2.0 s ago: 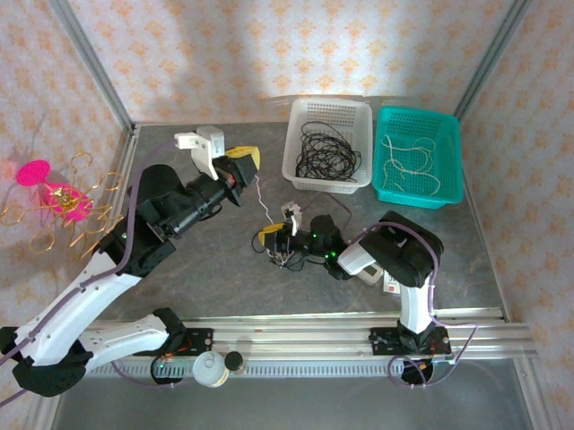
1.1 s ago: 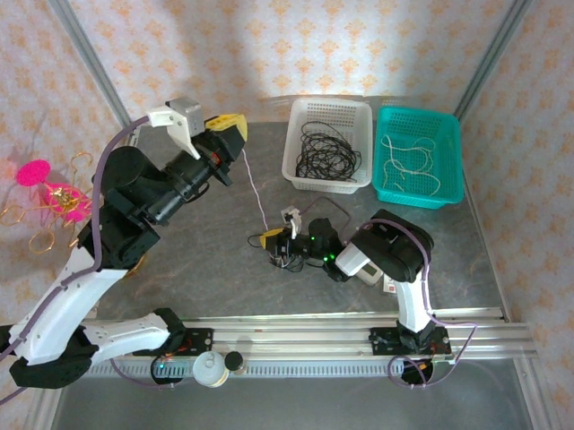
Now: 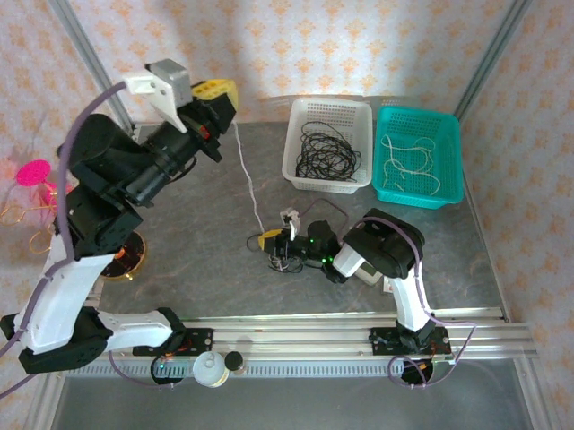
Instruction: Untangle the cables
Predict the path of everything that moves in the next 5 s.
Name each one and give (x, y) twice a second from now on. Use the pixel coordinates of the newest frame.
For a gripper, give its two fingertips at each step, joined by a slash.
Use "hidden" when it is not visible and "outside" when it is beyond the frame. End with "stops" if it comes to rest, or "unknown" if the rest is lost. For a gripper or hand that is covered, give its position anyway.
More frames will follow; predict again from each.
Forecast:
long white cable: (249, 179) (237, 151) (255, 160) (249, 172) (245, 175) (246, 171) (251, 165) (249, 168) (249, 161) (237, 159) (208, 125)
robot's left gripper: (231, 82)/(231, 82) (203, 59)/(203, 59) (224, 86)/(225, 86) (223, 89)/(223, 89) (222, 87)/(222, 87) (222, 87)/(222, 87) (222, 87)/(222, 87) (229, 76)/(229, 77) (223, 46)/(224, 46) (209, 20)/(209, 20) (207, 19)/(207, 19)
robot's right gripper: (259, 239)/(263, 236) (262, 245)/(267, 241) (266, 237)/(272, 232) (270, 222)/(276, 220) (254, 220)/(258, 224) (244, 214)/(247, 219) (237, 211)/(240, 216) (237, 219)/(238, 221) (246, 231)/(247, 231) (249, 257)/(253, 253) (274, 251)/(274, 251)

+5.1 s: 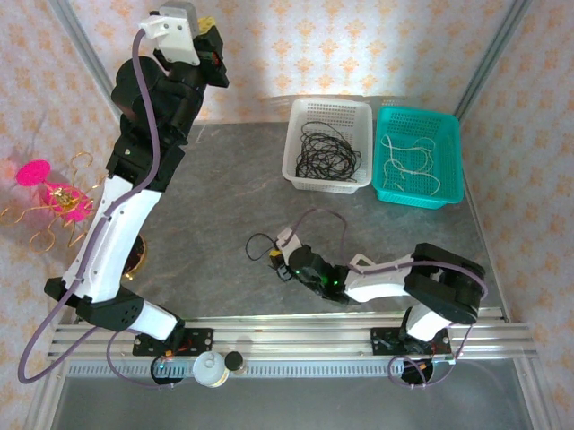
long white cable: (201, 116) (249, 150) (249, 144) (261, 180) (254, 186) (253, 185) (257, 179) (258, 167) (252, 158) (246, 151) (249, 154)
robot's left gripper: (208, 20)/(208, 20) (211, 43)/(211, 43) (233, 74)/(233, 74) (232, 80)/(232, 80) (234, 83)/(234, 83) (239, 82)/(239, 82) (235, 77)/(235, 77) (224, 73)/(225, 73) (216, 65)/(216, 65) (211, 50)/(211, 50) (212, 52)/(212, 52)
robot's right gripper: (273, 251)/(277, 248) (269, 225)/(287, 209) (266, 192)/(287, 164) (240, 181)/(248, 169) (241, 185)/(244, 182) (242, 189)/(247, 184) (246, 179)/(255, 171) (242, 179)/(254, 168) (249, 183)/(252, 180) (258, 205)/(258, 204) (267, 222)/(267, 221)

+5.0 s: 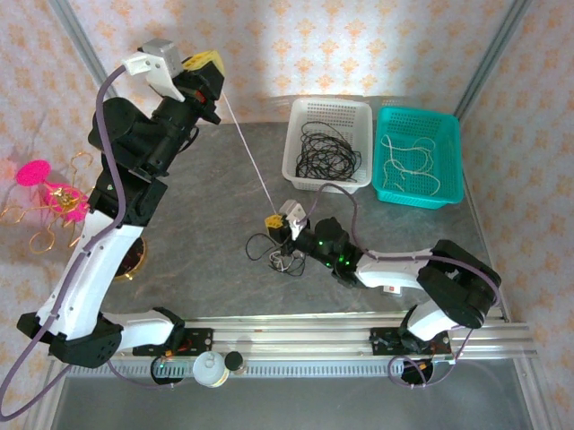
long white cable: (249, 154) (251, 160) (255, 168) (260, 168) (266, 168) (269, 168) (261, 170) (248, 181) (248, 185) (252, 187) (255, 189)
robot's left gripper: (212, 52)/(212, 52) (208, 56)/(208, 56) (219, 89)/(219, 89) (227, 96)/(227, 96) (232, 101)/(232, 101) (235, 103)/(235, 103) (240, 106)/(240, 106) (222, 97)/(223, 97) (226, 99)/(226, 99) (230, 102)/(230, 102) (234, 104)/(234, 104)
robot's right gripper: (267, 221)/(267, 220) (268, 226)/(272, 222) (263, 221)/(281, 201) (278, 200)/(305, 173) (262, 183)/(286, 151) (247, 165)/(262, 143) (238, 151)/(251, 133) (245, 159)/(262, 137) (239, 166)/(249, 142) (268, 149)/(284, 122) (251, 173)/(254, 146)

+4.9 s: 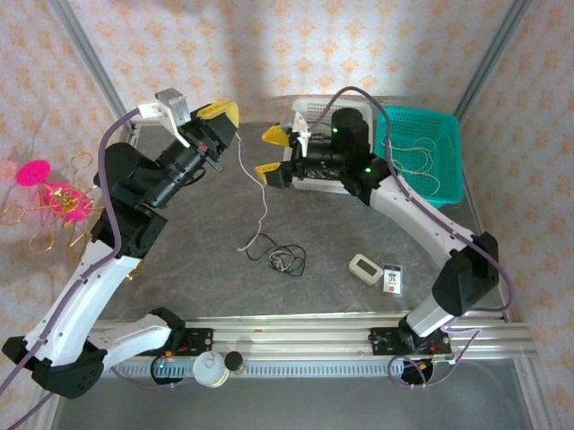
long white cable: (255, 189) (256, 191) (257, 193) (276, 186) (295, 178) (370, 150) (412, 141) (407, 153) (401, 164) stops
robot's left gripper: (233, 103)/(233, 103) (237, 104)/(237, 104) (239, 104)/(239, 104) (268, 116)/(268, 116) (263, 113)/(271, 119) (244, 146)/(269, 160) (244, 175)/(265, 185) (246, 188)/(266, 194) (244, 208)/(262, 207) (235, 247)/(248, 237) (249, 265)/(260, 250)
robot's right gripper: (257, 169)/(263, 140) (247, 186)/(247, 167) (255, 181)/(258, 161) (269, 181)/(273, 155) (268, 160)/(268, 160) (374, 76)/(375, 76) (418, 117)/(419, 117) (405, 131)/(427, 137) (353, 152)/(372, 154) (309, 217)/(324, 213) (313, 221)/(328, 216)

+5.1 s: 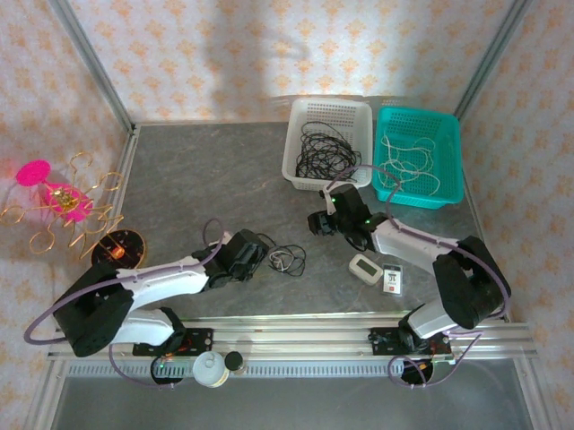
thin black cable: (266, 249) (271, 245) (278, 204) (280, 190) (282, 198) (278, 188) (277, 180) (277, 181) (273, 179) (266, 172) (259, 169)
coiled black cable: (288, 261) (289, 261) (281, 232) (265, 221) (262, 222) (255, 222) (251, 221) stops
short coiled white cable: (282, 261) (283, 261) (279, 226) (268, 219) (270, 226) (269, 216) (270, 210) (274, 219) (281, 235) (290, 252) (295, 262)
robot's left gripper: (253, 264)/(263, 249) (259, 253)/(260, 252) (267, 200)/(267, 200) (273, 195)/(273, 195) (275, 200)/(275, 200) (271, 185)/(271, 185) (271, 181)/(271, 181) (273, 181)/(273, 181) (266, 166)/(266, 166) (258, 144)/(258, 144) (256, 148)/(256, 148)
robot's right gripper: (313, 220)/(328, 215) (313, 218)/(329, 213) (299, 213)/(316, 206) (280, 194)/(291, 195) (281, 187)/(292, 190) (296, 213)/(307, 215) (299, 218)/(311, 211) (274, 186)/(287, 186) (278, 215)/(290, 216) (287, 240)/(302, 237) (292, 205)/(309, 196)

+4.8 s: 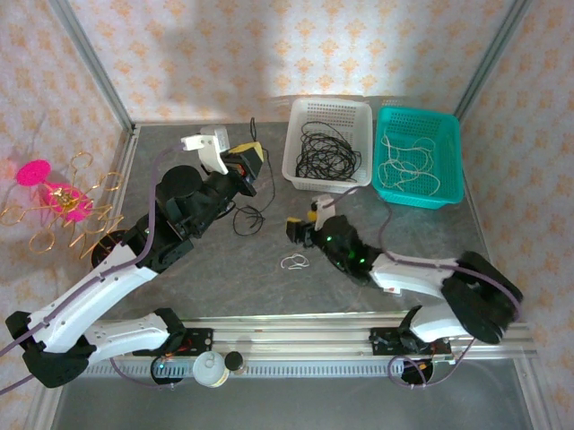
thin black cable: (261, 168) (256, 172) (251, 176) (251, 178) (255, 182) (267, 185) (275, 167) (297, 137) (314, 129) (316, 139) (318, 150)
robot's left gripper: (257, 144)/(257, 144) (262, 160)/(262, 160) (253, 159)/(253, 159) (249, 149)/(249, 149) (259, 169)/(259, 169) (269, 169)/(269, 169) (267, 161)/(276, 163) (240, 167)/(260, 168) (225, 215)/(243, 212) (224, 237)/(240, 231) (230, 230)/(230, 230)
robot's right gripper: (290, 220)/(308, 215) (280, 205)/(296, 190) (297, 197)/(313, 186) (290, 189)/(305, 177) (282, 187)/(288, 168) (272, 186)/(273, 169) (271, 170)/(271, 170) (324, 96)/(324, 96) (329, 141)/(335, 141) (340, 125)/(353, 125) (336, 141)/(348, 141)

